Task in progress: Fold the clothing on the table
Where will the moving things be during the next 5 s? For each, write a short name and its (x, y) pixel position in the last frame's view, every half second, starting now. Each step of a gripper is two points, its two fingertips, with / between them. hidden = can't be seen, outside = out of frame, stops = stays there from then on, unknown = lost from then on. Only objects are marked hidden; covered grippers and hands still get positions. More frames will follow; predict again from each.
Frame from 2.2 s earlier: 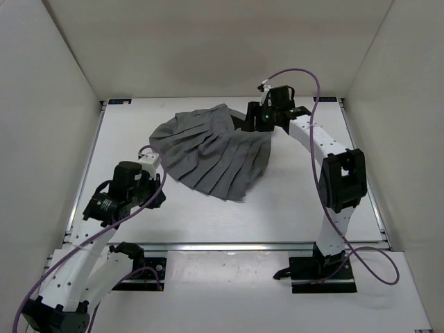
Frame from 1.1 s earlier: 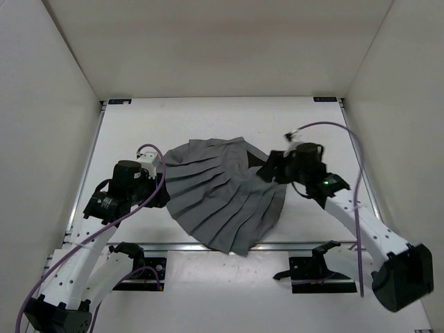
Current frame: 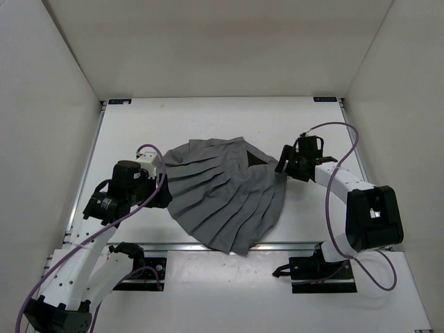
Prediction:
grey pleated skirt: (224, 193) (222, 194) (220, 195) (218, 197) (217, 198) (220, 173) (227, 123) (219, 153) (223, 140) (225, 112) (220, 167)
robot's left gripper: (153, 195)/(173, 198) (149, 193)/(172, 196) (192, 165)/(207, 170) (226, 137)/(238, 151) (239, 135)/(247, 150) (241, 146)/(241, 147) (179, 94)/(179, 94) (164, 121)/(164, 121) (183, 98)/(183, 98) (186, 111)/(186, 111) (189, 182)/(189, 182)
robot's right gripper: (276, 170)/(291, 174) (283, 169)/(283, 169) (284, 173)/(284, 173) (279, 178)/(280, 178) (275, 179)/(275, 179) (276, 178)/(276, 178) (294, 128)/(294, 128) (295, 124)/(295, 124) (283, 90)/(283, 90) (274, 107)/(274, 107) (259, 189)/(259, 189)

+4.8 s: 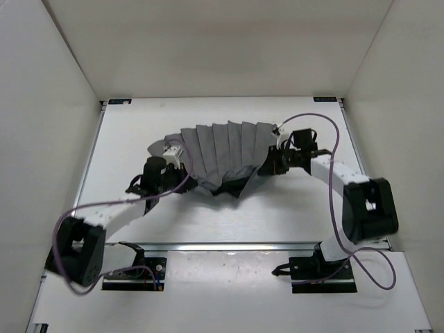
grey pleated skirt: (219, 156) (221, 180) (224, 187) (227, 190) (229, 188) (233, 186) (233, 186) (233, 186) (231, 187) (232, 179) (225, 167)
robot's left gripper: (196, 181)/(196, 181) (178, 189)/(178, 189) (176, 192)/(177, 192) (181, 174)/(181, 174) (191, 155)/(191, 155) (179, 144)/(189, 140) (170, 185)/(181, 180) (175, 187)/(175, 187) (179, 199)/(179, 199) (179, 201)/(179, 201) (195, 189)/(195, 189)
robot's right gripper: (259, 172)/(259, 172) (263, 208)/(263, 208) (275, 196)/(275, 196) (277, 181)/(277, 181) (276, 172)/(276, 172) (278, 162)/(286, 164) (282, 183)/(293, 187) (279, 199)/(290, 205) (271, 215)/(285, 223) (284, 205)/(284, 205) (264, 143)/(264, 143)

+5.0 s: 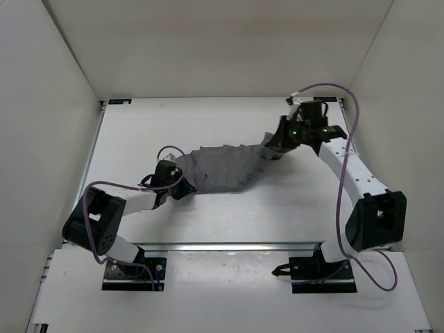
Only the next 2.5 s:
grey pleated skirt: (225, 166) (211, 170) (208, 172) (206, 172) (206, 172) (201, 174)
robot's left gripper: (195, 189)/(195, 189) (191, 189)/(191, 189) (189, 190)/(189, 190) (181, 195)/(186, 190) (164, 192)/(169, 187) (157, 187)/(163, 181)
robot's right gripper: (269, 143)/(269, 143) (206, 165)/(206, 165) (190, 179)/(190, 179) (199, 173)/(203, 168) (194, 171)/(194, 171) (182, 187)/(182, 187)

